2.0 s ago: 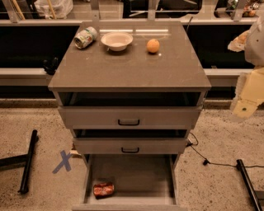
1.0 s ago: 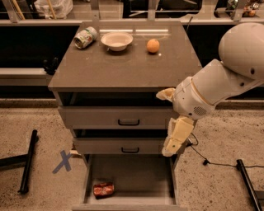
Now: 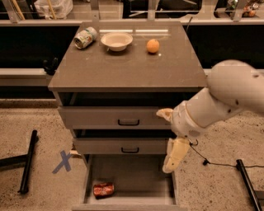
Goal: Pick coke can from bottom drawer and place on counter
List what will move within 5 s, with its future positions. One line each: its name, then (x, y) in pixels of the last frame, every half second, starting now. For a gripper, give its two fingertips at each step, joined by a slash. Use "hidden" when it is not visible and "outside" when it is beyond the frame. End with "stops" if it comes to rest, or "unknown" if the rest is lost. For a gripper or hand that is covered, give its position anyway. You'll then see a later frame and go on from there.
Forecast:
robot gripper: (157, 113)/(166, 171) (152, 128)/(162, 183) (147, 142)/(159, 195) (146, 149)/(157, 200) (144, 158)/(154, 204) (140, 167)/(149, 209) (136, 170)/(146, 209) (132, 168)/(141, 208) (126, 166)/(134, 204) (121, 166)/(128, 202) (117, 167)/(124, 203)

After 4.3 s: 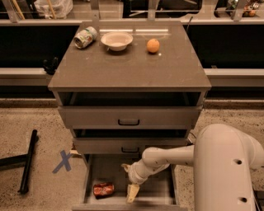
robot gripper: (122, 165)/(129, 202) (118, 166)/(125, 203) (116, 167)/(122, 203) (113, 166)/(119, 201) (109, 164)/(115, 198) (107, 164)/(113, 197) (105, 165)/(110, 199) (103, 167)/(107, 201) (102, 168)/(106, 202) (102, 170)/(106, 202) (102, 176)/(104, 198)

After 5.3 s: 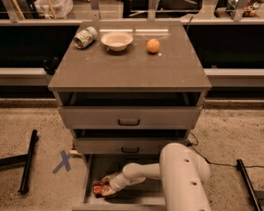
red coke can: (103, 188) (102, 189) (101, 189) (102, 187) (106, 183) (108, 180) (111, 178) (115, 173) (120, 168) (121, 166) (123, 156)
robot gripper: (102, 180)/(103, 195) (101, 181)/(102, 195) (99, 181)/(101, 195) (101, 179)/(102, 194) (104, 176)/(106, 190) (107, 173)/(109, 188) (110, 170)/(112, 185) (114, 165)/(116, 181) (119, 159)/(120, 178) (120, 157)/(121, 176) (121, 148)/(123, 167)

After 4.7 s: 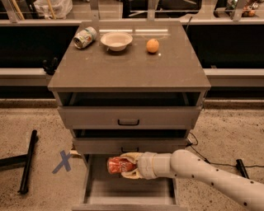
red coke can: (122, 164) (124, 152) (128, 143) (134, 135) (143, 118) (151, 101) (152, 94) (155, 76) (157, 62) (153, 60) (152, 61)
robot gripper: (120, 156)/(122, 174) (122, 144)/(124, 163) (126, 137)/(127, 154) (132, 132)/(132, 147) (141, 115)/(141, 130) (150, 98)/(148, 114) (151, 91)/(149, 107) (155, 72)/(152, 88) (157, 56)/(153, 73) (153, 54)/(150, 69) (152, 55)/(149, 69)

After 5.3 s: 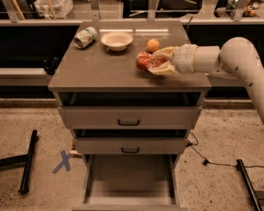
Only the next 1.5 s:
robot gripper: (152, 56)/(148, 69) (158, 47)/(151, 75) (164, 37)/(153, 80) (168, 31)/(154, 84)

